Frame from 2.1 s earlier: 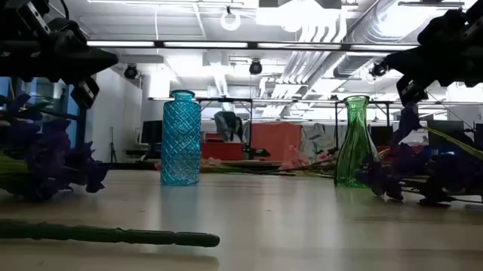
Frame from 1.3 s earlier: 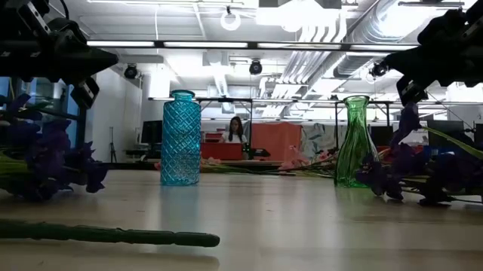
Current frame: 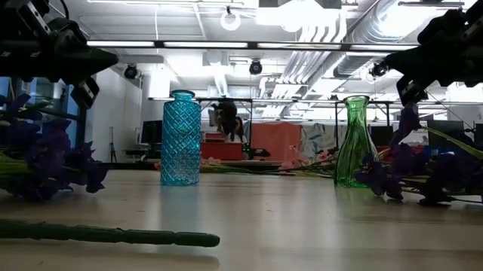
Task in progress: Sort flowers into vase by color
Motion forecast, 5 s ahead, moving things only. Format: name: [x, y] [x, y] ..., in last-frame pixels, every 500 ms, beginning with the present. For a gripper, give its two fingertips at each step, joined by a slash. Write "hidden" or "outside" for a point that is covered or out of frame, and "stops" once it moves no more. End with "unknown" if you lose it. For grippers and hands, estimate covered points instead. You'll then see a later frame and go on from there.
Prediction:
purple flower bunch: [433, 167] [433, 167] [433, 167] [433, 167] [433, 167] [433, 167] [433, 167] [433, 167] [433, 167] [415, 136] [392, 96]
robot's right gripper: [385, 63]/[385, 63] [385, 63]/[385, 63] [385, 63]/[385, 63] outside outside outside outside outside outside outside outside

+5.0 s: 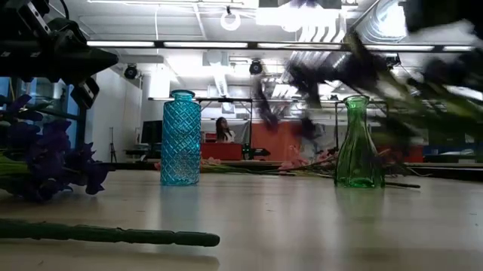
purple flower bunch: [392, 96] [372, 63] [351, 29] [351, 28] [357, 34] [361, 48] [366, 64] [369, 64] stops
robot's left gripper: [117, 61]/[117, 61] [117, 61]/[117, 61] [117, 61]/[117, 61] [117, 61]/[117, 61] [117, 61]/[117, 61] [117, 61]/[117, 61] [118, 50]/[118, 50] [124, 42]/[124, 42] [116, 5]/[115, 3] outside outside
robot's right gripper: outside [295, 26]/[295, 26] outside outside [353, 12]/[353, 12] [355, 10]/[353, 25] [366, 23]/[361, 48] [414, 36]/[402, 61] outside [469, 26]/[460, 59] [466, 29]/[457, 61]

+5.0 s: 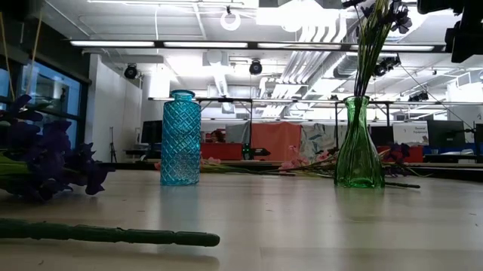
purple flower bunch: [44, 157] [44, 157] [44, 157] [44, 157] [46, 157] [55, 161] [53, 161] [54, 162] hidden hidden hidden
robot's right gripper: [466, 29]/[457, 61] [464, 33]/[454, 63] [463, 34]/[456, 64] [465, 38]/[454, 67] [462, 59]/[452, 81] [465, 63]/[455, 84] [464, 63]/[454, 84] [464, 63]/[454, 84] [462, 19]/[450, 45] outside outside

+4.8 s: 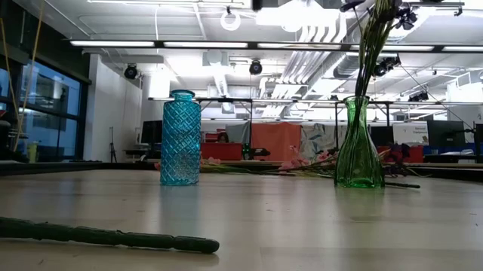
purple flower bunch: hidden [328, 29] [331, 36] [332, 38] [336, 44] [340, 50] [343, 59] stops
robot's left gripper: outside outside outside [332, 0]/outside [333, 16]/[337, 10] [336, 37]/[344, 18] [333, 46]/[345, 27] [290, 55]/[298, 40] [257, 85]/[266, 76] [266, 144]/[276, 142] [265, 155]/[274, 157]

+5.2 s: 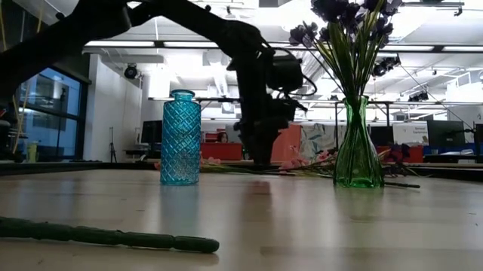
purple flower bunch: [353, 163] [353, 163] [353, 163] [353, 163] [352, 163] [347, 142] [329, 56] hidden hidden hidden hidden
robot's left gripper: [256, 161]/[263, 164] [262, 146]/[273, 143] [260, 164]/[268, 166] [265, 166]/[271, 169] [265, 172]/[266, 173] [260, 142]/[260, 142] [239, 62]/[239, 62] outside outside outside outside

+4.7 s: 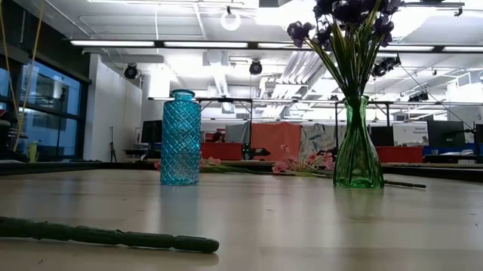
purple flower bunch: [367, 64] [367, 64] [367, 64] [367, 64] [367, 64] [367, 64] [366, 64] [364, 65] [361, 67] [360, 69] [360, 71]
purple flower bunch: hidden hidden hidden hidden hidden hidden [347, 26] [346, 36] [346, 47] [346, 53] [348, 59]
robot's right gripper: outside outside outside outside outside outside outside [344, 10]/[344, 10] [336, 29]/[336, 29] [336, 36]/[336, 38] [338, 26]/[337, 41]

